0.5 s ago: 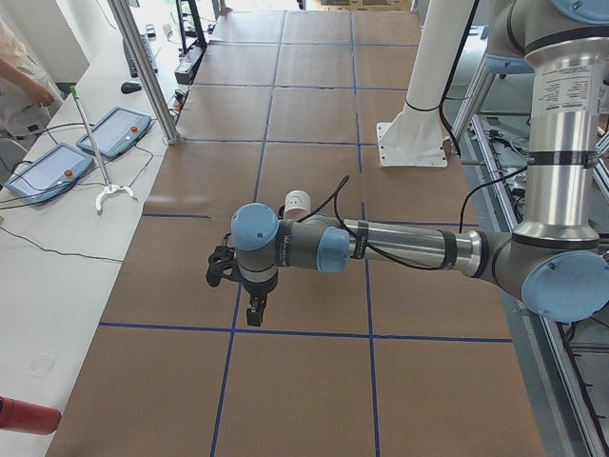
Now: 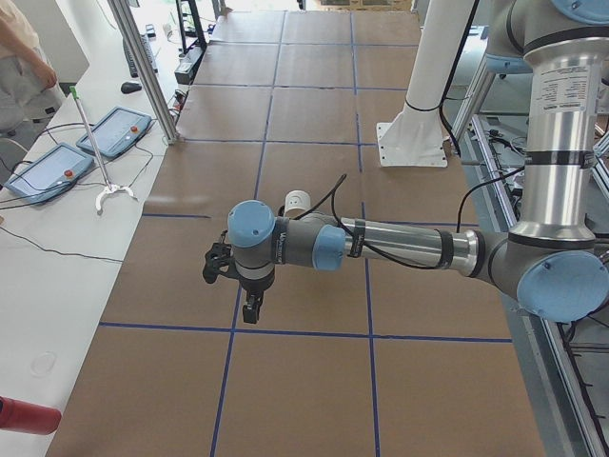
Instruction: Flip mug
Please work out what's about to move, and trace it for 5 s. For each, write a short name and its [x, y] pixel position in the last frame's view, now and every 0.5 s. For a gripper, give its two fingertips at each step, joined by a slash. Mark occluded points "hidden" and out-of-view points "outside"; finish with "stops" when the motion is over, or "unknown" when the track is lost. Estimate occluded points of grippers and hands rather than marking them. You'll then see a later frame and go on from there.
white mug with black handle: [297, 206] [297, 206] [297, 206] [297, 206] [297, 206] [297, 205] [295, 198] [288, 180] [282, 156] [285, 143] [292, 138]
robot's left gripper: [254, 317]/[264, 284] [243, 291]/[257, 262] [255, 258]/[263, 231] [286, 231]/[288, 203] [289, 220]/[290, 194] [294, 211]/[295, 188] [297, 196]/[297, 184] [290, 172]/[290, 171] [283, 151]/[283, 150] [274, 130]/[274, 128] [280, 128]/[280, 127]

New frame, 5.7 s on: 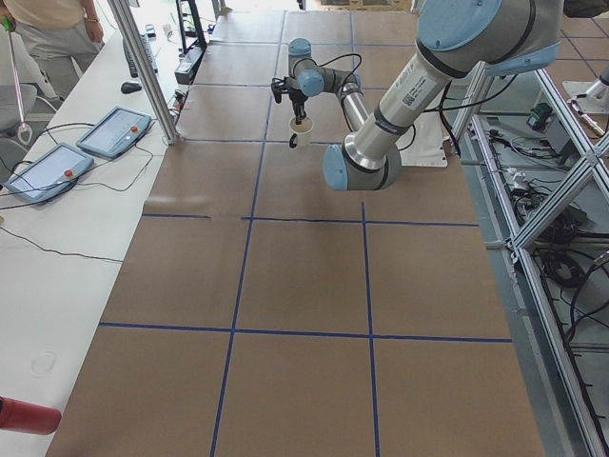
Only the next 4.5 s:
robot's left gripper: [299, 125]/[298, 124] [305, 128]/[304, 127] [309, 122]/[306, 106] [281, 144]/[284, 126] [255, 223]/[267, 202] [249, 315]/[264, 284] [252, 333]/[263, 299] [253, 337]/[264, 303] stops

